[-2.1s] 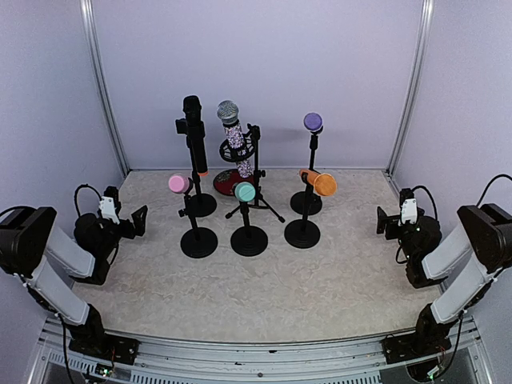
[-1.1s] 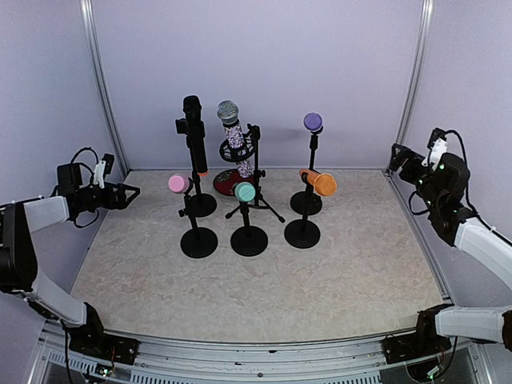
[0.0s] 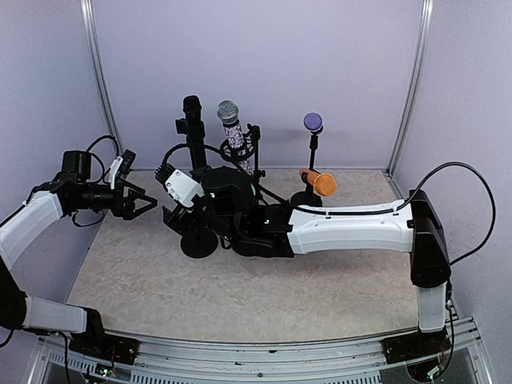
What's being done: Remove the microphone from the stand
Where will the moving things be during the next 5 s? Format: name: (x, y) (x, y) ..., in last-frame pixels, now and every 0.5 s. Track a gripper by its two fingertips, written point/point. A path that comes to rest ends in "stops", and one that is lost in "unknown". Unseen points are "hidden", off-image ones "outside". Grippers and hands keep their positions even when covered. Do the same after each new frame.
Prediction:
black round-base stand with square clip: (195, 229) (195, 229) (196, 230) (196, 232) (198, 234) (199, 240) (197, 246) (201, 247) (205, 247) (200, 244) (183, 235)
robot's left gripper: (145, 193)/(156, 203) (146, 195)/(157, 205) (165, 197)/(177, 206) (180, 198)/(189, 204) (189, 202)/(192, 204) (190, 204)/(192, 206) (189, 210)/(191, 212) (197, 210)/(198, 213) (200, 206)/(201, 209) (198, 203)/(199, 206) (180, 199)/(192, 216)
robot's right gripper: (166, 207)/(193, 174) (168, 197)/(183, 178) (173, 193)/(184, 180) (180, 191)/(192, 179) (181, 193)/(194, 182) (173, 200)/(199, 177) (172, 179)/(185, 168) (178, 185)/(191, 171) (181, 185)/(195, 170) (179, 184)/(194, 167) (173, 173)/(192, 155)

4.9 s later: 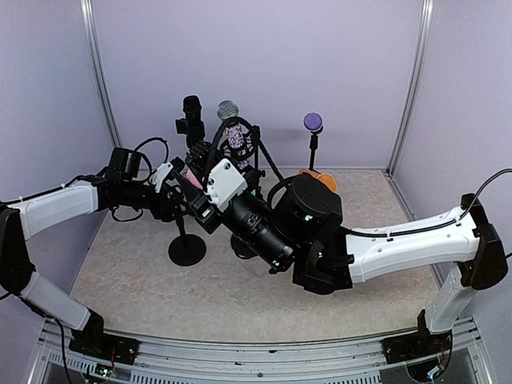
pink microphone: (191, 180) (178, 182) (150, 205) (148, 202) (128, 202) (111, 232) (102, 247) (106, 250) (112, 258) (118, 264) (119, 267)
black round-base stand with square clip: (183, 235) (183, 235) (183, 235) (183, 235) (183, 235) (183, 235) (183, 235) (187, 233) (200, 237) (228, 242) (281, 249)
robot's left gripper: (183, 198)/(193, 209) (144, 176)/(153, 201) (149, 198)/(148, 223) (150, 212)/(148, 221) (128, 207)/(130, 214) (103, 238)/(109, 245) (97, 245)/(107, 257) (101, 239)/(117, 259) (120, 215)/(134, 237) (120, 228)/(134, 251) (118, 243)/(131, 267)
robot's right gripper: (174, 171)/(193, 153) (161, 173)/(177, 158) (131, 199)/(144, 186) (131, 190)/(144, 178) (153, 200)/(182, 176) (161, 199)/(187, 180) (166, 205)/(187, 188) (169, 203)/(177, 196) (175, 204)/(180, 199) (206, 190)/(212, 184) (270, 190)/(277, 185)

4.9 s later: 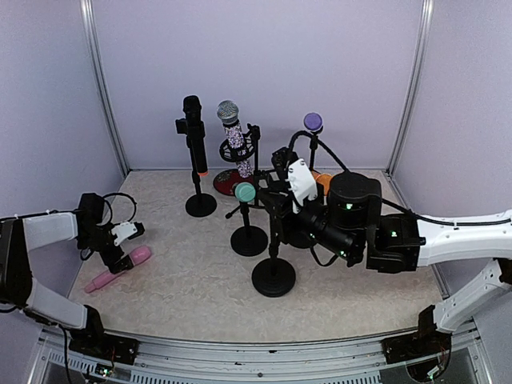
pink microphone: (120, 268) (112, 259) (106, 252) (93, 248) (87, 244) stops
mint green microphone: (244, 191) (244, 191) (244, 191) (244, 191) (244, 191) (244, 191) (244, 191) (244, 191) (243, 191) (227, 194) (198, 199)
orange microphone: (319, 182) (322, 174) (325, 170) stops
black round-base stand with square clip: (274, 251) (335, 230) (365, 218) (375, 208) (367, 197) stops
black round-base stand with ring clip: (248, 232) (248, 232) (248, 232) (248, 232) (248, 232) (248, 232) (248, 232) (248, 232) (248, 232) (231, 236) (199, 244)
robot's left gripper: (119, 243)/(131, 267) (117, 243)/(129, 268) (117, 203)/(132, 226) (122, 211)/(136, 234) (125, 212)/(138, 236) (130, 211)/(142, 235) (134, 206)/(146, 228) (136, 203)/(149, 224) (145, 203)/(157, 221) (167, 203)/(178, 219) (180, 205)/(191, 221)
robot's right gripper: (261, 193)/(268, 188) (331, 170)/(338, 167) (367, 156)/(373, 155) (383, 145)/(388, 145) (378, 136)/(383, 136) (372, 126)/(400, 129) (340, 113)/(369, 110) (245, 206)/(275, 178) (227, 194)/(248, 178) (227, 190)/(241, 180) (185, 200)/(200, 189)

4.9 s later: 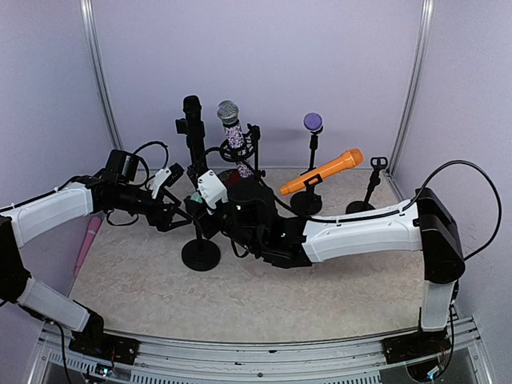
mint green microphone: (199, 199) (189, 198) (187, 198) (195, 200) (203, 201) (211, 205) (231, 175) (242, 167) (224, 186) (180, 204) (150, 217)
black round-base stand with ring clip: (200, 244) (188, 244) (185, 245) (186, 244) (188, 242) (187, 240) (192, 235) (206, 234) (219, 245) stops
robot's left gripper: (180, 205)/(191, 220) (182, 216)/(190, 227) (186, 222)/(189, 227) (187, 221)/(190, 225) (194, 217)/(197, 222) (196, 216)/(198, 221) (188, 215)/(191, 218) (207, 208)/(210, 212) (180, 197)/(187, 218) (159, 200)/(158, 229) (156, 217)/(155, 225)
robot's right gripper: (188, 200)/(202, 189) (174, 200)/(188, 190) (175, 200)/(190, 191) (182, 201)/(197, 192) (195, 206)/(210, 196) (202, 211)/(218, 198) (209, 195)/(228, 182) (233, 171)/(254, 160) (216, 187)/(235, 175) (167, 204)/(181, 193) (153, 202)/(172, 189)

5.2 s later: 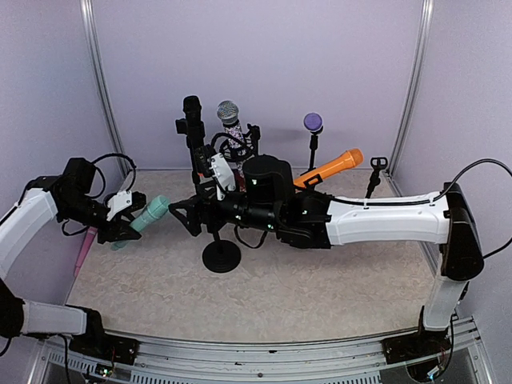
mint green microphone: (142, 221) (110, 251) (103, 249) (100, 243) stops
black round-base stand with ring clip: (219, 245) (219, 245) (219, 245) (224, 247) (257, 255) (324, 252) (376, 236) (381, 232) stops
robot's left gripper: (138, 226)/(139, 235) (101, 254)/(105, 262) (93, 245)/(104, 264) (124, 212)/(134, 238) (137, 196)/(152, 219) (141, 192)/(156, 215) (135, 183)/(153, 205) (117, 168)/(138, 184) (132, 171)/(148, 193) (149, 194)/(158, 220) (155, 199)/(163, 227)
robot's right gripper: (172, 206)/(199, 188) (195, 203)/(224, 184) (192, 215)/(213, 195) (199, 212)/(208, 203) (244, 219)/(254, 210) (334, 201)/(346, 196) (381, 192)/(393, 191) (381, 185)/(405, 187) (362, 141)/(392, 142) (335, 149)/(358, 150) (341, 162)/(358, 162)

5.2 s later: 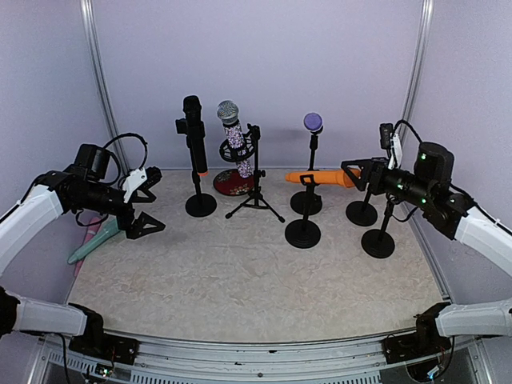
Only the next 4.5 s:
orange microphone: (326, 177) (326, 177) (321, 174) (320, 174) (308, 173) (284, 171) (246, 167) (215, 162) (202, 164) (190, 165)
black round-base stand with square clip: (304, 221) (304, 221) (303, 220) (303, 220) (298, 218) (283, 216) (255, 214) (214, 213) (197, 219) (180, 226)
robot's left gripper: (155, 200)/(163, 227) (159, 205)/(166, 231) (164, 207)/(173, 232) (167, 205)/(176, 231) (170, 210)/(179, 234) (170, 210)/(179, 233) (170, 205)/(181, 227) (168, 196)/(180, 215) (172, 183)/(183, 194) (175, 185)/(179, 189)
robot's right gripper: (342, 164)/(359, 164) (334, 177)/(355, 173) (317, 185)/(332, 181) (316, 177)/(332, 174) (304, 177)/(317, 173) (282, 176)/(297, 169) (236, 171)/(252, 162) (204, 166)/(220, 159) (180, 168)/(196, 163) (177, 166)/(193, 162)

